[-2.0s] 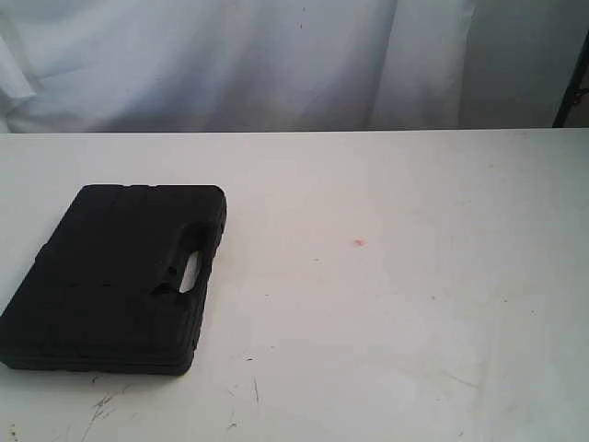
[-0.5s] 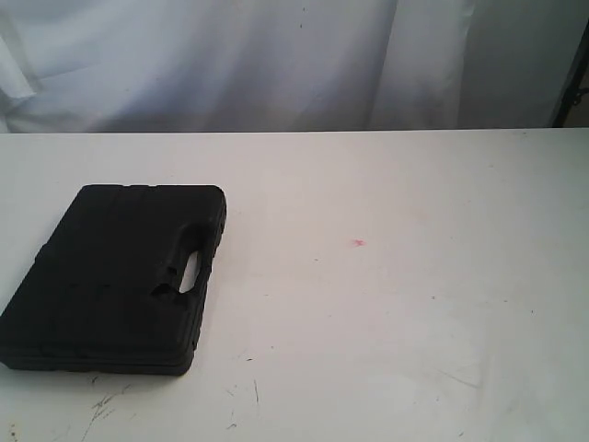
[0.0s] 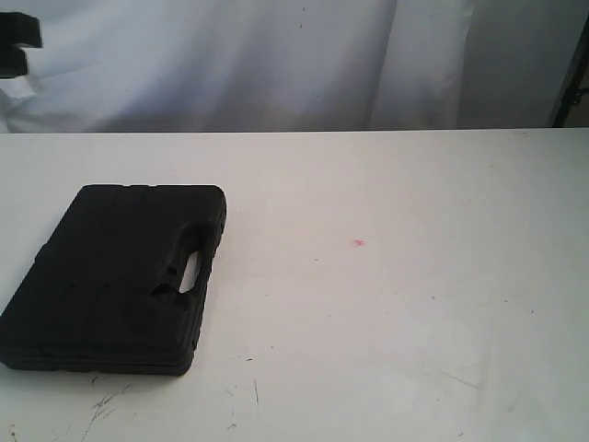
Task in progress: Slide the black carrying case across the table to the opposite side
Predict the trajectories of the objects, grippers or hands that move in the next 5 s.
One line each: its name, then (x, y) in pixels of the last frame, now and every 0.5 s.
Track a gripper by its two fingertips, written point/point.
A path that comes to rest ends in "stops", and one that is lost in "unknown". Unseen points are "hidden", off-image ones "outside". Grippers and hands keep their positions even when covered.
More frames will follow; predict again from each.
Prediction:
black carrying case: (118, 275) (118, 275) (118, 275) (118, 275) (118, 275) (118, 275) (119, 275) (125, 276) (132, 276) (182, 284) (231, 276)
robot's left gripper: (19, 61)/(19, 61) (156, 175)/(156, 175) (185, 232)/(187, 232) (194, 250)/(224, 250) (201, 256)/(235, 255) (190, 263)/(223, 263) (199, 264)/(227, 263) (200, 272)/(228, 270) (228, 272)/(239, 271) (282, 282)/(294, 280) (326, 270)/(337, 267)

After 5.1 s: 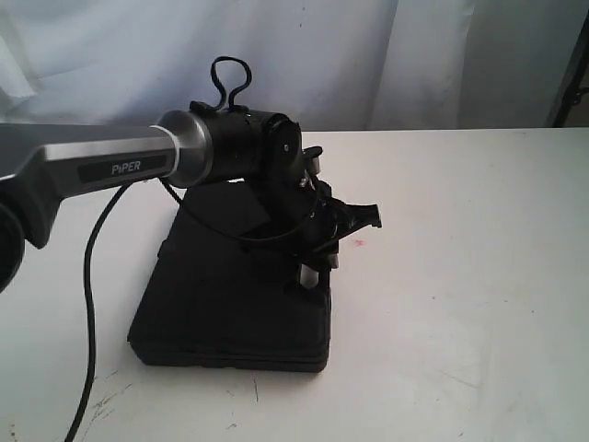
black carrying case: (240, 274) (272, 271) (284, 262) (293, 261) (299, 265) stops
robot's left gripper: (333, 270)/(345, 267) (368, 265)/(379, 262) (378, 255)/(389, 251) (388, 250)/(399, 247) (386, 255)/(413, 247) (383, 219)/(423, 207) (325, 189)/(325, 189) (185, 223)/(185, 223) (81, 223)/(81, 223) outside outside

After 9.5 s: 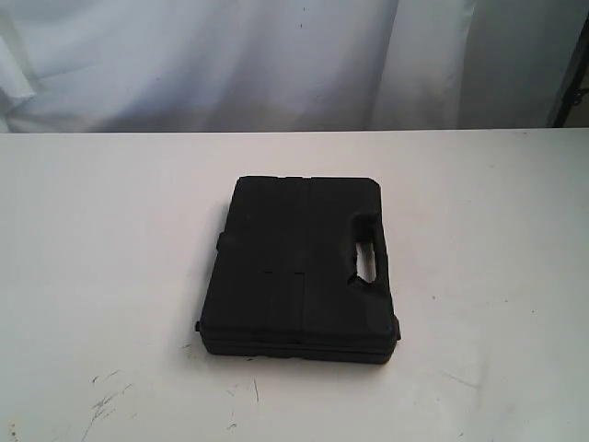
black carrying case: (300, 267) (300, 267) (300, 267) (300, 267) (300, 267) (300, 267) (300, 267) (300, 267) (301, 267) (328, 267) (376, 264)
robot's right gripper: outside outside outside (580, 184)/(580, 184) (478, 156)/(478, 156) (410, 198)/(410, 198) (383, 236)/(406, 238) (366, 244)/(392, 246) (372, 264)/(389, 265) (401, 266)/(414, 267) (451, 262)/(465, 262)

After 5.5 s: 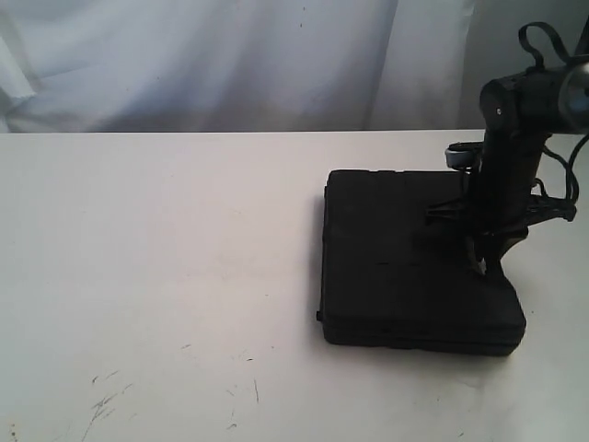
black carrying case: (415, 261) (443, 258) (449, 257) stops
robot's right gripper: (482, 260)/(496, 259) (512, 257)/(526, 256) (510, 255)/(524, 254) (508, 254)/(521, 253) (503, 223)/(534, 221) (477, 141)/(477, 141) (537, 52)/(537, 52) outside outside outside outside

